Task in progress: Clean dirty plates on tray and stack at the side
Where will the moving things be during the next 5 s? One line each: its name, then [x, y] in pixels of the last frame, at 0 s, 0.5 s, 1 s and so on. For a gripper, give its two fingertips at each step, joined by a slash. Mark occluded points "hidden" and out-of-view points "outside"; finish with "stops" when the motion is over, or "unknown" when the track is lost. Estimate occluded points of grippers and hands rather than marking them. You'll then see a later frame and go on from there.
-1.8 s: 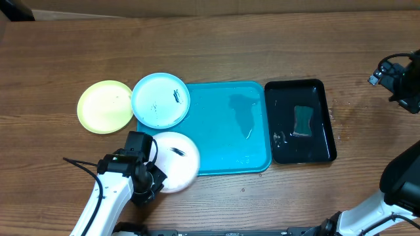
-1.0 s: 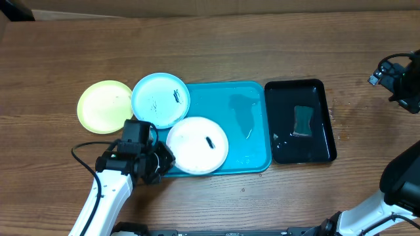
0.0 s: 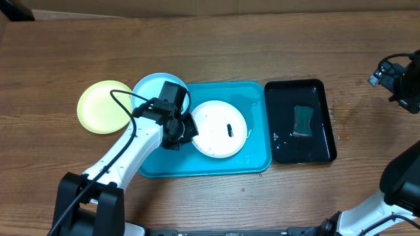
robot's left gripper: [189, 137]/[190, 136] [176, 131]/[192, 128] [179, 130]/[191, 128] [183, 134]/[189, 133] stops
robot's right gripper: [372, 87]/[403, 105] [372, 87]/[404, 105] [372, 87]/[404, 105] [372, 87]/[404, 105] [375, 71]/[405, 89] [321, 85]/[346, 100] [299, 113]/[323, 118] [297, 121]/[317, 123] [299, 129]/[317, 130] stops

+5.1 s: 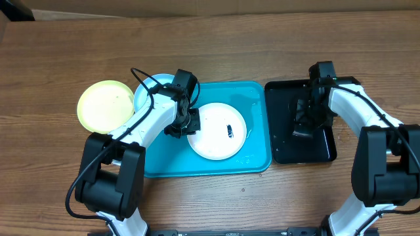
green sponge: [303, 121] [302, 121] [302, 121] [299, 119] [298, 118] [295, 116] [297, 113] [298, 109] [299, 105] [299, 100] [293, 97]
robot's right gripper: [300, 128]/[315, 129] [297, 128]/[312, 129] [300, 128]/[311, 128] [303, 126]/[303, 126] [301, 126]/[302, 126] [298, 123]/[298, 123] [300, 126]/[300, 126] [301, 114]/[302, 114] [305, 113]/[305, 113] [301, 121]/[301, 121] [292, 100]/[293, 100]

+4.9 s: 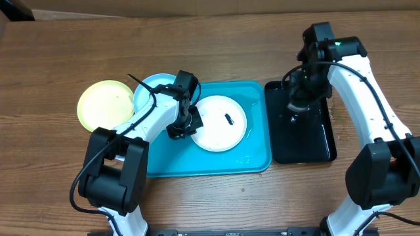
green sponge: [299, 96] [257, 107] [227, 117] [229, 121] [230, 120] [230, 118] [217, 124] [231, 109] [275, 99] [297, 113] [295, 118]
robot's right gripper: [298, 101]/[298, 101] [238, 105]/[238, 105] [235, 121]/[235, 121] [235, 125]/[239, 122] [238, 120]/[239, 120] [238, 123]/[239, 123] [231, 135]/[231, 135] [223, 112]/[223, 112] [294, 104]/[294, 104] [291, 123]/[311, 124] [328, 80]/[361, 89]

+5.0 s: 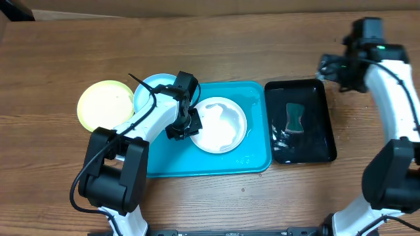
pale pink plate: [218, 125] [220, 129] [224, 108] [254, 96] [303, 106] [320, 102] [319, 100] [306, 103] [227, 74] [121, 73] [114, 87]
robot's left gripper: [185, 136]/[192, 134] [194, 136]/[194, 136] [188, 110]/[188, 110] [228, 91]/[228, 91] [268, 96]/[268, 96] [301, 88]/[301, 88] [299, 87]/[299, 87] [276, 97]/[276, 97] [187, 75]/[187, 75] [80, 98]/[80, 98] [58, 115]/[58, 115]
robot's right gripper: [324, 80]/[355, 88] [371, 86]/[403, 102] stops

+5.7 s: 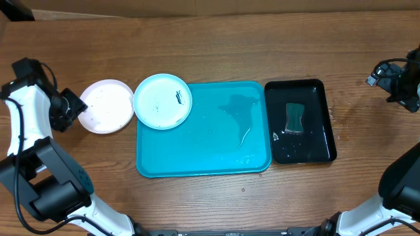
light blue plate: [163, 101] [163, 101] [163, 101] [163, 101] [164, 101] [172, 106] [179, 110] stops
robot's left gripper: [73, 122]/[85, 111] [118, 93]/[128, 89] [124, 87]/[131, 85] [128, 96]/[135, 94] [131, 101]/[135, 100] [142, 104]/[143, 104] [155, 114]/[159, 114] [154, 115]/[163, 113] [147, 117]/[152, 116] [151, 124]/[156, 123] [152, 129]/[156, 128]

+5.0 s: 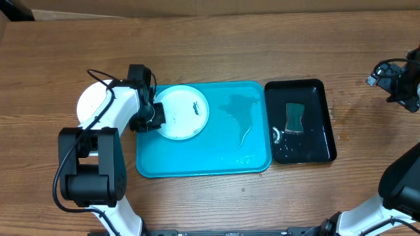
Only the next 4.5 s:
light blue plate: [181, 112] [185, 120] [188, 126] stops
robot's left gripper: [152, 129]/[156, 128] [157, 138]/[163, 136] [155, 134]/[165, 132] [157, 131]/[159, 130] stops
robot's right gripper: [372, 86]/[404, 102] [372, 86]/[404, 102] [372, 86]/[404, 102] [372, 86]/[404, 102] [372, 86]/[404, 102] [352, 76]/[375, 93] [308, 103]/[330, 112] [292, 116]/[314, 119] [289, 121]/[304, 122] [290, 123]/[304, 125]

